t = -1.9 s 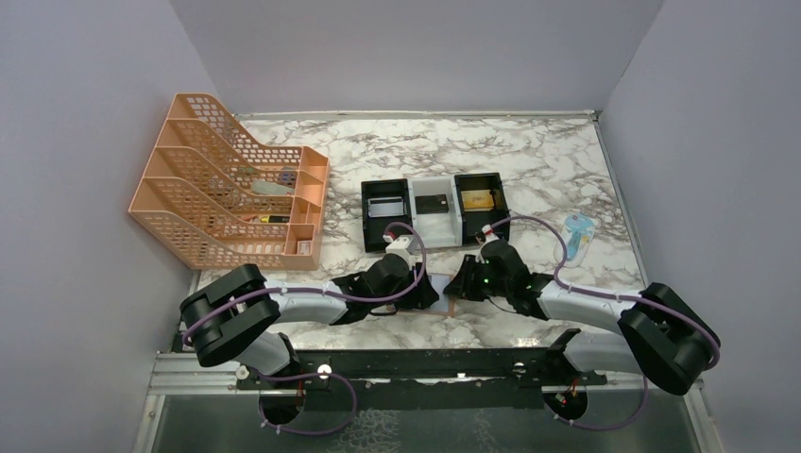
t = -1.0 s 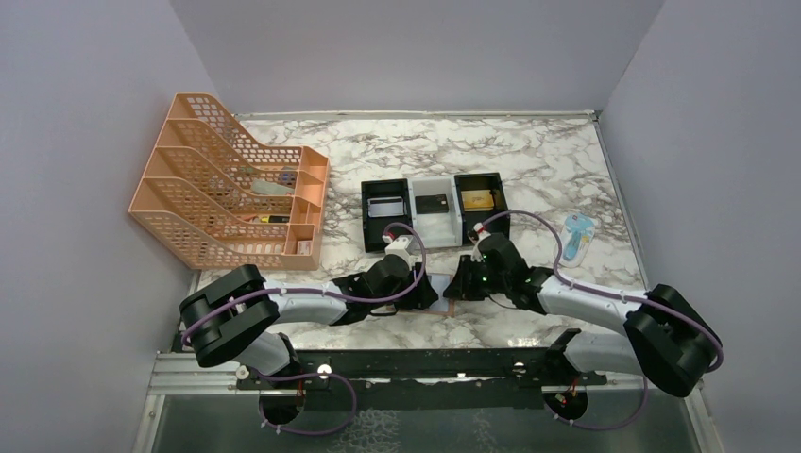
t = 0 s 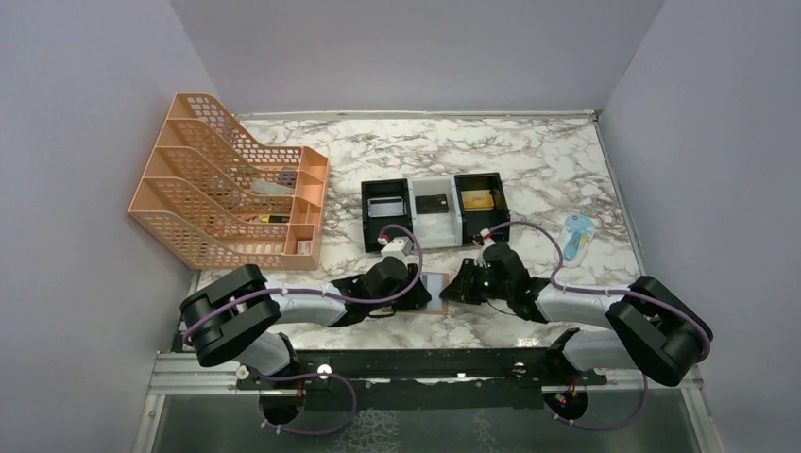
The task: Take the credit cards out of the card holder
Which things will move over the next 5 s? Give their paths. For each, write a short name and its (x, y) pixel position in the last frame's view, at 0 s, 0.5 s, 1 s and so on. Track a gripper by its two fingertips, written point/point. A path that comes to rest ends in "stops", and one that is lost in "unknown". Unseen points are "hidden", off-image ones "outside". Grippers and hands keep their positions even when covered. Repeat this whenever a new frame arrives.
silver card with black stripe: (433, 292) (430, 292) (429, 292) (427, 292) (424, 293) (424, 293) (424, 292) (422, 291) (417, 288) (409, 283) (405, 280)
robot's left gripper: (423, 297)/(431, 297) (421, 295)/(425, 295) (422, 295)/(422, 295) (417, 295)/(417, 295) (416, 295)/(417, 295) (417, 295)/(419, 295) (420, 294)/(422, 294) (419, 293)/(419, 293) (415, 287)/(415, 287) (406, 285)/(406, 285) (390, 278)/(390, 278)
robot's right gripper: (442, 296)/(444, 297) (442, 296)/(443, 296) (441, 296)/(443, 296) (441, 294)/(443, 295) (435, 289)/(437, 289) (431, 294)/(432, 295) (430, 294)/(432, 295) (431, 293)/(433, 294) (434, 293)/(442, 293) (442, 289)/(453, 288) (444, 284)/(456, 280)

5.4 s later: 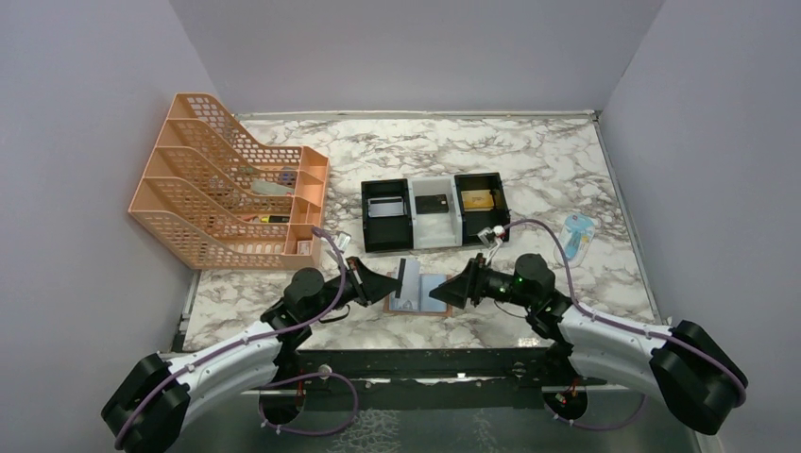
silver card with black stripe: (407, 279) (412, 279) (414, 278) (414, 276) (417, 272) (423, 252) (425, 223) (409, 205) (386, 202) (380, 208) hidden
robot's left gripper: (401, 281)/(401, 281) (406, 282)/(406, 282) (408, 280)/(408, 280) (408, 278)/(408, 278) (407, 277)/(408, 280) (390, 271)/(407, 273) (349, 243)/(384, 241) (310, 233)/(345, 226) (279, 229)/(317, 219) (273, 229)/(312, 218) (271, 229)/(309, 217)
robot's right gripper: (431, 292)/(438, 288) (422, 287)/(424, 285) (421, 281)/(422, 279) (419, 281)/(419, 281) (420, 278)/(420, 278) (432, 264)/(432, 264) (428, 230)/(428, 230) (411, 206)/(411, 206) (387, 205)/(387, 205) stops

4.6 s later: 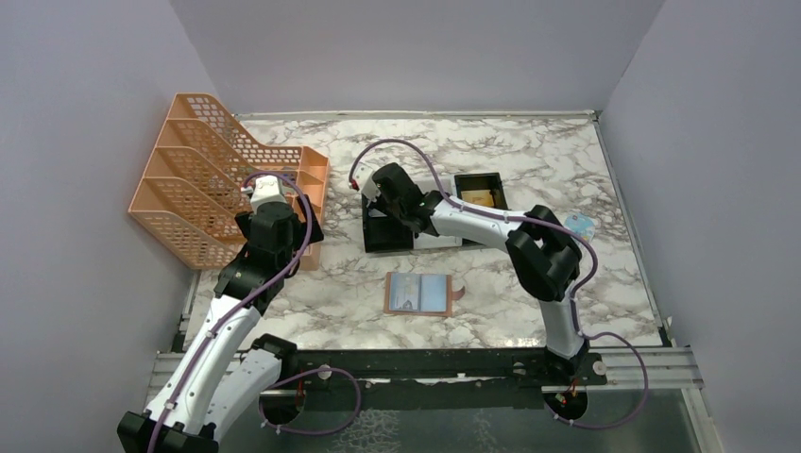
robot's left gripper: (273, 229)/(311, 218) (271, 230)/(308, 218) (270, 230)/(307, 217) (270, 230)/(308, 218) (272, 230)/(309, 218) (274, 230)/(311, 219) (285, 232)/(322, 224) (331, 238)/(360, 235) (382, 272)/(404, 275) (400, 289)/(408, 290) (401, 291)/(407, 292)
robot's right gripper: (390, 200)/(390, 200) (392, 204)/(392, 204) (390, 211)/(391, 208) (390, 214)/(392, 209) (389, 214)/(391, 208) (383, 211)/(385, 209) (401, 236)/(410, 233) (403, 268)/(411, 268) (416, 286)/(422, 287) (417, 291)/(421, 291) (420, 294)/(423, 294)

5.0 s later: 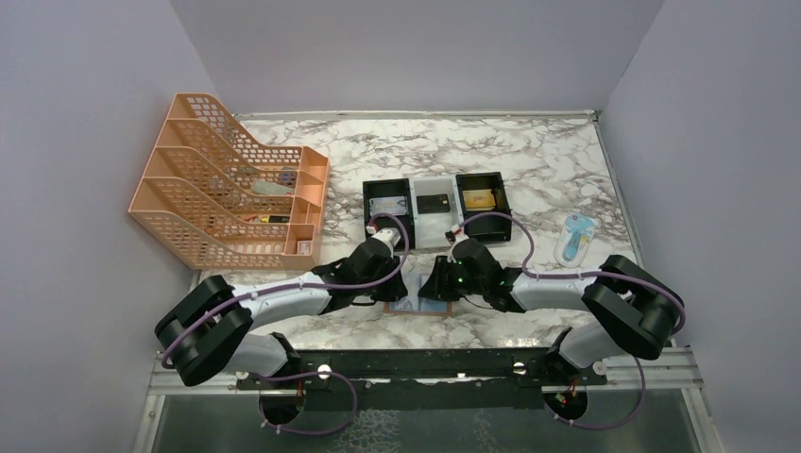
robot's left gripper: (401, 291)/(407, 292) (393, 292)/(401, 293) (398, 293)/(400, 293) (391, 307)/(406, 310) (391, 303)/(407, 305) (396, 307)/(405, 308) (395, 308)/(402, 308) (395, 309)/(400, 309) (393, 309)/(401, 309) (394, 299)/(413, 302) (407, 304)/(419, 305)

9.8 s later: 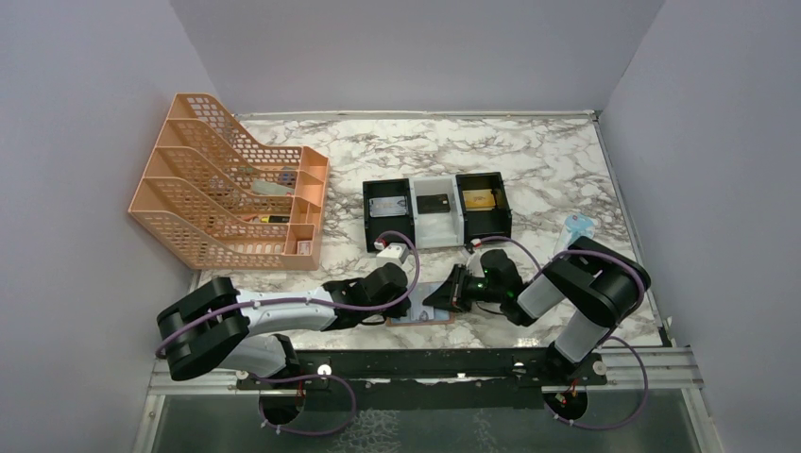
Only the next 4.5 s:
gray printed credit card: (423, 300) (425, 299) (433, 291) (435, 282) (432, 257) (418, 229) (399, 209) (383, 205) hidden hidden
robot's left gripper: (410, 304)/(410, 304) (408, 305)/(408, 305) (400, 306)/(406, 307) (382, 285)/(412, 292) (328, 253)/(365, 251) (309, 249)/(348, 247) (300, 249)/(340, 246) (297, 248)/(336, 244) stops
robot's right gripper: (425, 303)/(426, 304) (429, 302)/(429, 302) (436, 291)/(436, 291) (437, 282)/(437, 282) (436, 258)/(436, 258) (423, 228)/(423, 228) (402, 213)/(402, 213) (392, 207)/(392, 207) (391, 200)/(391, 200) (388, 199)/(388, 199)

